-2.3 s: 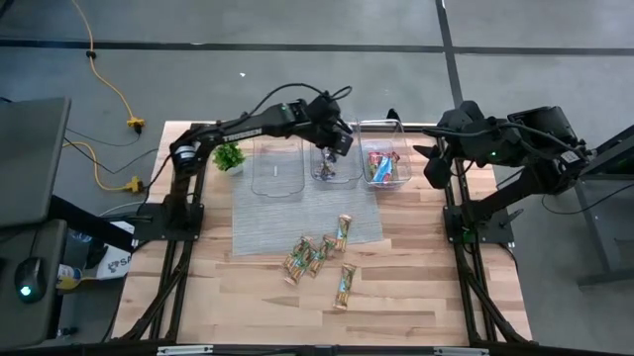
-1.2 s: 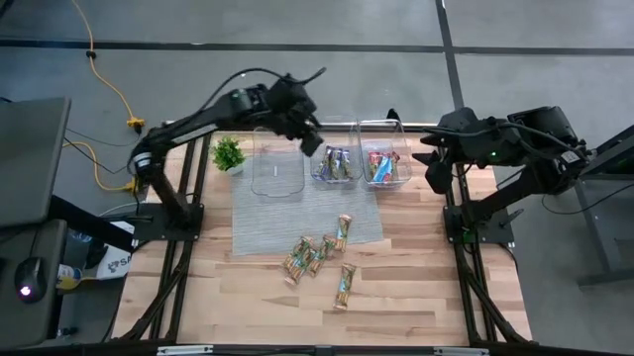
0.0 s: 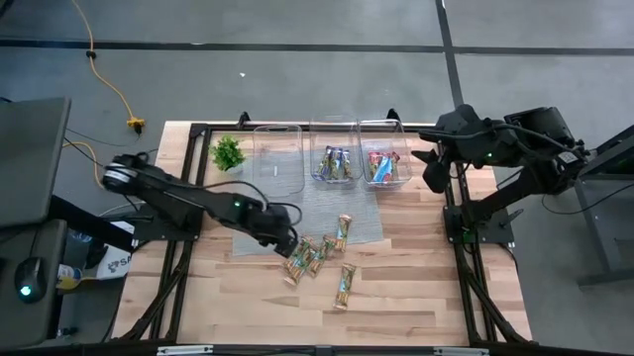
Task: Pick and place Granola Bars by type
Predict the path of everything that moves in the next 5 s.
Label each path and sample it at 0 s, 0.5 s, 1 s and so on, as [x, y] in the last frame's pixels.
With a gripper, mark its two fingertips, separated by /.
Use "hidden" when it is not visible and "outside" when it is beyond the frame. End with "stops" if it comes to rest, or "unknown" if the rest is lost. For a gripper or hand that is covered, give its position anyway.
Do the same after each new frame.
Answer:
gold-wrapped granola bar: [297, 253] [297, 253] [296, 254] [295, 254] [292, 250] [284, 221] [274, 183] [272, 170] [276, 176] stops
robot's left gripper: [280, 241]/[290, 247] [288, 244]/[298, 253] [292, 244]/[302, 253] [292, 248]/[301, 258] [294, 253]/[298, 258] [292, 244]/[295, 247] [275, 173]/[279, 174] [274, 161]/[278, 163] [280, 171]/[290, 177] [283, 219]/[294, 227] [290, 253]/[300, 262]

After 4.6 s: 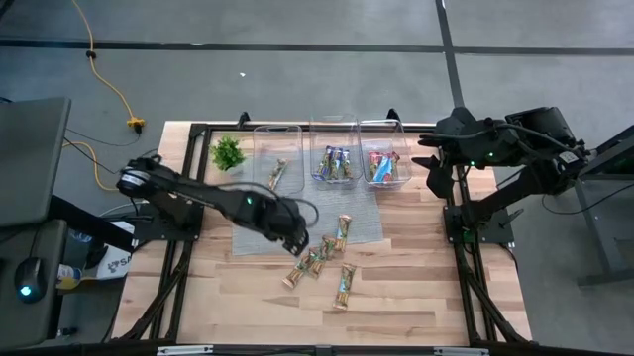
gold-wrapped granola bar: [300, 268] [300, 268] [300, 268] [300, 268] [299, 265] [292, 248] [275, 179] [276, 177] [279, 176] [282, 176] [286, 176]
robot's left gripper: [285, 229]/[296, 237] [293, 256]/[303, 266] [297, 263]/[306, 273] [297, 265]/[305, 274] [298, 266]/[303, 272] [289, 245]/[294, 250] [278, 171]/[284, 173] [273, 161]/[279, 163] [278, 164]/[289, 168] [294, 205]/[305, 211] [306, 239]/[317, 246]

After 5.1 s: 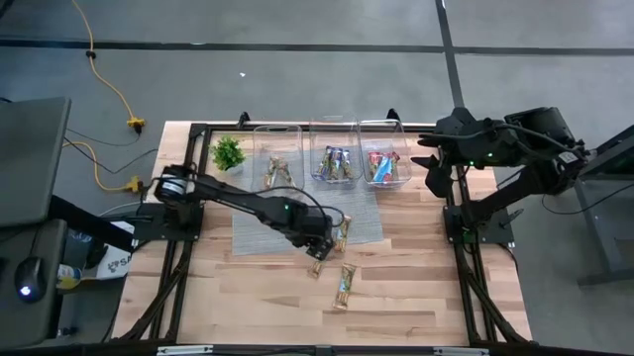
gold-wrapped granola bar: [321, 256] [321, 256] [321, 256] [322, 256] [322, 256] [319, 255] [309, 241] [296, 199] [293, 179] stops
robot's left gripper: [307, 243]/[318, 250] [315, 252]/[325, 260] [314, 251]/[325, 260] [317, 254]/[327, 262] [316, 256]/[326, 265] [317, 258]/[322, 263] [312, 244]/[316, 247] [283, 176]/[289, 178] [275, 153]/[280, 156] [280, 154]/[289, 159] [301, 174]/[312, 180]

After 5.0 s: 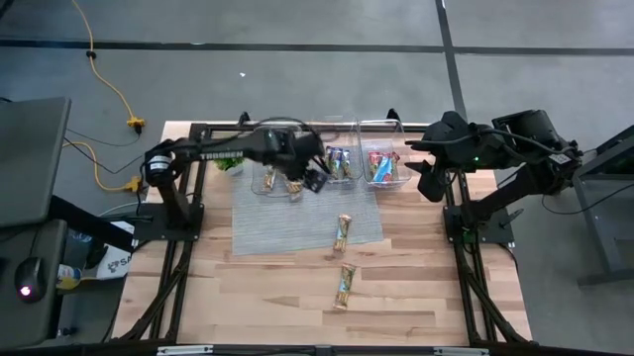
robot's left gripper: [301, 174]/[312, 180] [324, 218]/[334, 225] [328, 225]/[339, 232] [337, 221]/[347, 229] [281, 204]/[292, 211] [268, 226]/[266, 233] [256, 242]/[247, 252] [259, 235]/[253, 248] [256, 233]/[250, 246] [255, 229]/[249, 242] [255, 228]/[250, 241]
robot's right gripper: [406, 164]/[411, 150] [406, 163]/[411, 149] [406, 163]/[411, 149] [404, 164]/[411, 150] [408, 158]/[415, 145] [404, 156]/[412, 145] [357, 194]/[368, 187] [338, 220]/[351, 216] [336, 224]/[354, 221] [334, 235]/[350, 235] [329, 231]/[346, 232]

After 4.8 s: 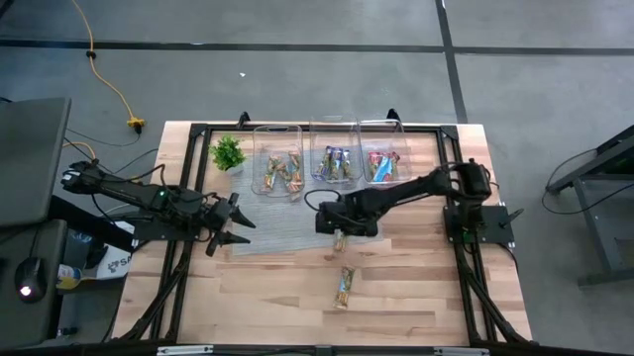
gold-wrapped granola bar: [342, 233] [342, 233] [342, 233] [341, 234] [329, 230] [305, 200] [285, 166] [275, 168] [271, 173] stops
robot's right gripper: [329, 233]/[345, 234] [333, 232]/[347, 232] [333, 233]/[344, 233] [334, 235]/[343, 235] [327, 231]/[333, 230] [296, 193]/[301, 192] [283, 145]/[288, 145] [274, 164]/[278, 162] [269, 165]/[278, 161] [300, 192]/[308, 186] [344, 266]/[357, 264]

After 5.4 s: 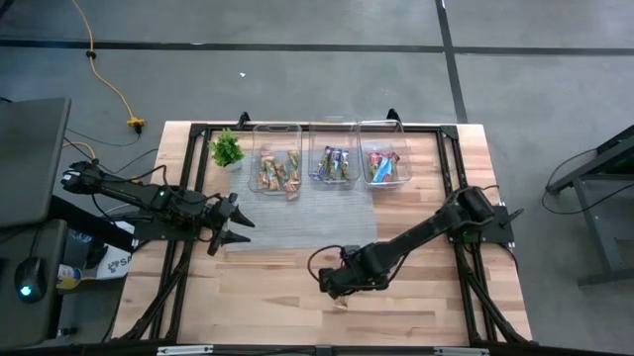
gold-wrapped granola bar: [345, 286] [345, 286] [345, 286] [327, 273] [304, 258] [296, 220] [288, 181] [281, 168] [274, 170] stops
robot's left gripper: [254, 227]/[250, 240] [254, 227]/[250, 240] [254, 227]/[250, 240] [254, 227]/[250, 240] [254, 227]/[250, 240] [254, 227]/[250, 240] [254, 227]/[250, 240] [255, 224]/[252, 237] [249, 204]/[249, 218] [235, 190]/[234, 201] [242, 194]/[241, 201]
robot's right gripper: [337, 288]/[352, 287] [336, 281]/[350, 281] [338, 280]/[351, 281] [336, 277]/[344, 277] [304, 253]/[310, 252] [276, 169]/[282, 167] [284, 141]/[289, 139] [279, 143]/[287, 139] [292, 142]/[293, 141] [362, 123]/[362, 123] [403, 150]/[403, 150]

